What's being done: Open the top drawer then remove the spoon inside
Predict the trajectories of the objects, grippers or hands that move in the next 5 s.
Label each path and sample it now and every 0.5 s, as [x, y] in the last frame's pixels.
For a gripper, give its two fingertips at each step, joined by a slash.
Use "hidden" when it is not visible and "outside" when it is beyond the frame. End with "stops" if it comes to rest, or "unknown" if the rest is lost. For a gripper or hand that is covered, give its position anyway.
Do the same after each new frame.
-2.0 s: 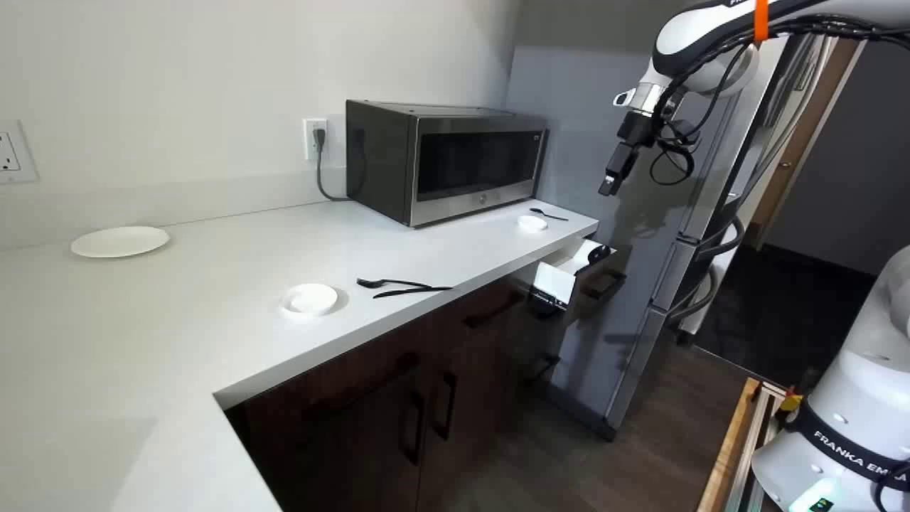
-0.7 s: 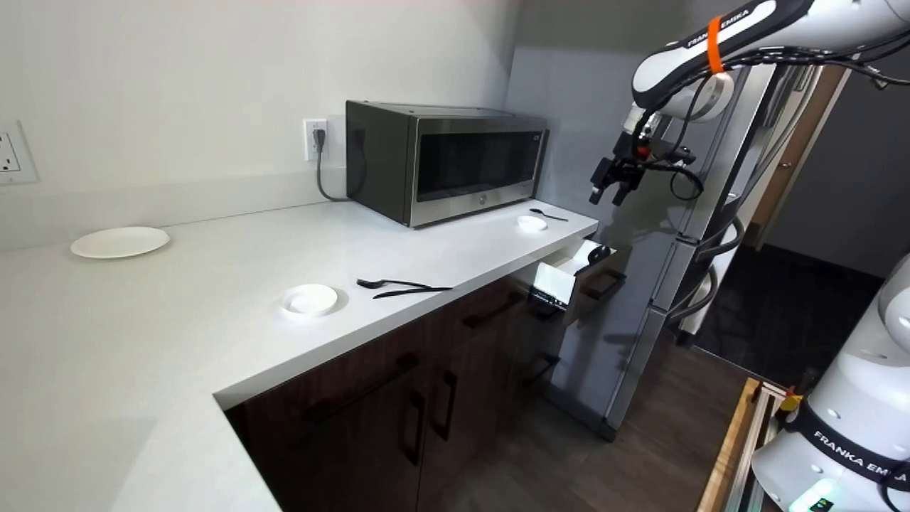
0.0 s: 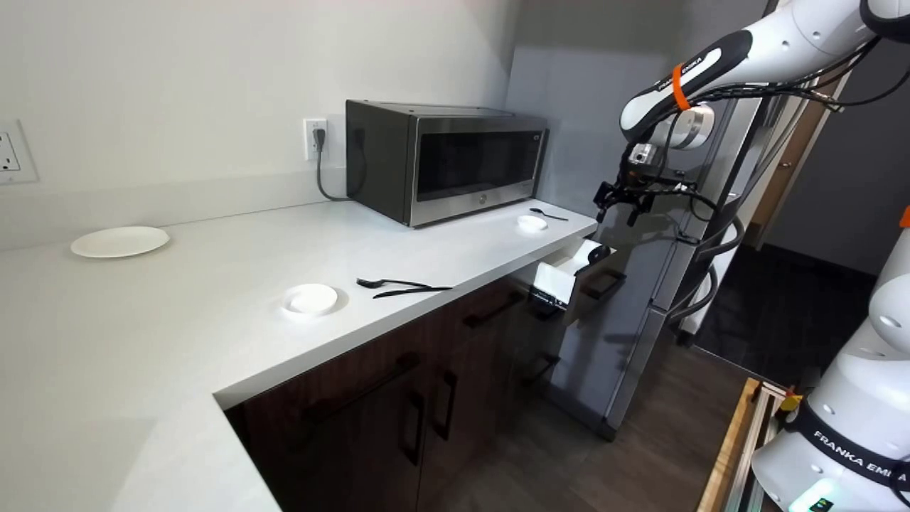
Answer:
white drawer with dark wood front: [579, 279] [579, 279] [579, 279] [580, 279] [583, 280] [584, 280] [584, 280] [584, 280] [584, 280] [588, 281] [602, 287]
large black serving spoon: [587, 265] [587, 265] [588, 265] [588, 266] [596, 269] [597, 269] [597, 269] [597, 269] [597, 269] [601, 271] [625, 280]
gripper: [629, 225]/[601, 223] [625, 231]/[594, 226] [629, 254]/[598, 247] [635, 266]/[608, 258] [641, 267]/[618, 261] [648, 254]/[624, 250] [642, 264]/[615, 261] [640, 267]/[613, 264] [632, 269]/[605, 266] [638, 278]/[611, 276] [672, 273]/[644, 273]

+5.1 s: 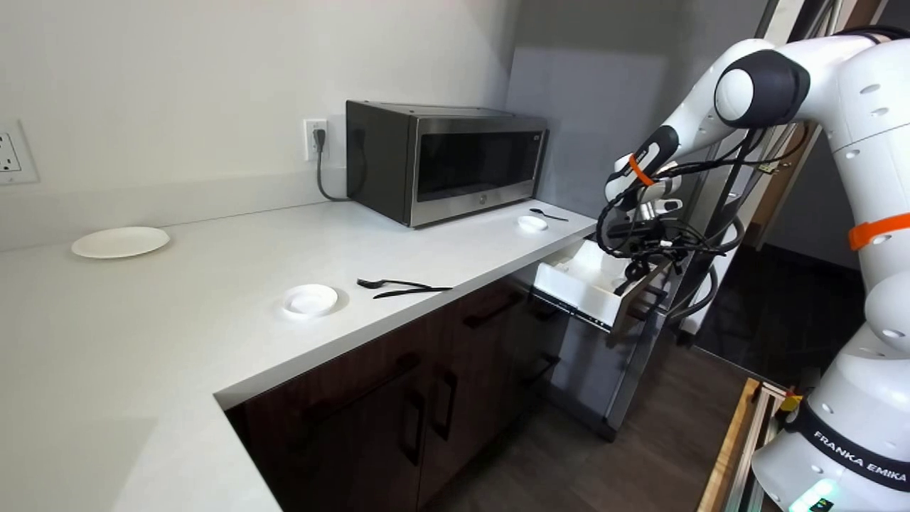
large black serving spoon: [628, 282] [637, 286] [645, 290] stops
gripper: [680, 273]/[651, 274] [711, 268]/[679, 272] [682, 230]/[649, 233] [670, 226]/[636, 229] [647, 224]/[614, 230] [669, 233]/[638, 239] [677, 237]/[646, 243] [690, 261]/[658, 262] [682, 275]/[649, 274] [671, 274]/[638, 273] [664, 274]/[632, 274]

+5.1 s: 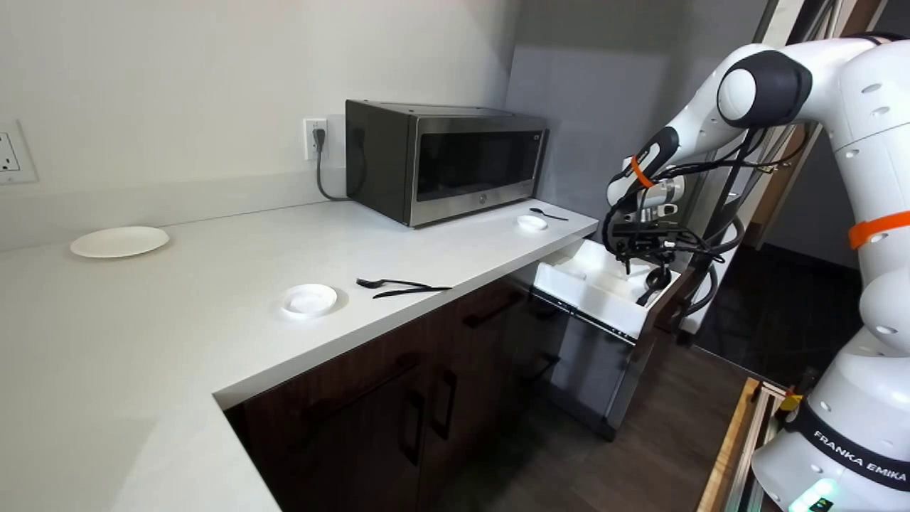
large black serving spoon: [648, 292] [648, 292] [648, 292] [648, 292] [646, 291] [650, 288] [654, 279] [649, 257] [638, 233] [626, 225] [604, 222]
gripper: [664, 274]/[631, 273] [657, 273]/[625, 272] [656, 272]/[627, 270] [657, 272]/[629, 270] [659, 277]/[643, 276] [655, 275]/[651, 275] [657, 255]/[654, 254] [652, 227]/[649, 227] [638, 200]/[636, 199] [636, 199]/[634, 198] [605, 198]/[603, 197]

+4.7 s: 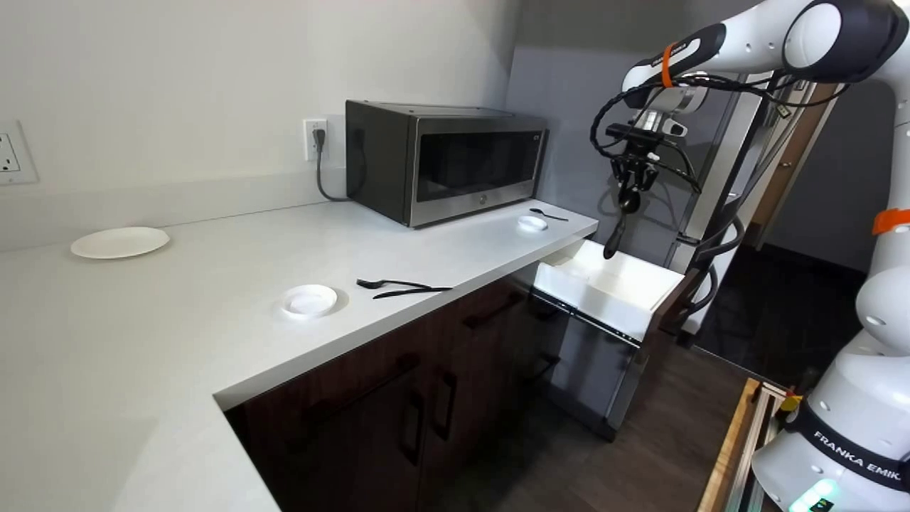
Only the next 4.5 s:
large black serving spoon: [621, 223] [588, 221] [566, 218] [548, 219] [511, 221] [483, 226] [474, 235] stops
gripper: [625, 198]/[623, 197] [591, 201]/[589, 201] [573, 202]/[571, 202] [563, 206]/[561, 206] [532, 215]/[531, 214] [519, 220]/[518, 220] [509, 223]/[509, 222] [509, 224]/[504, 220] [538, 187]/[530, 177] [595, 166]/[592, 155]

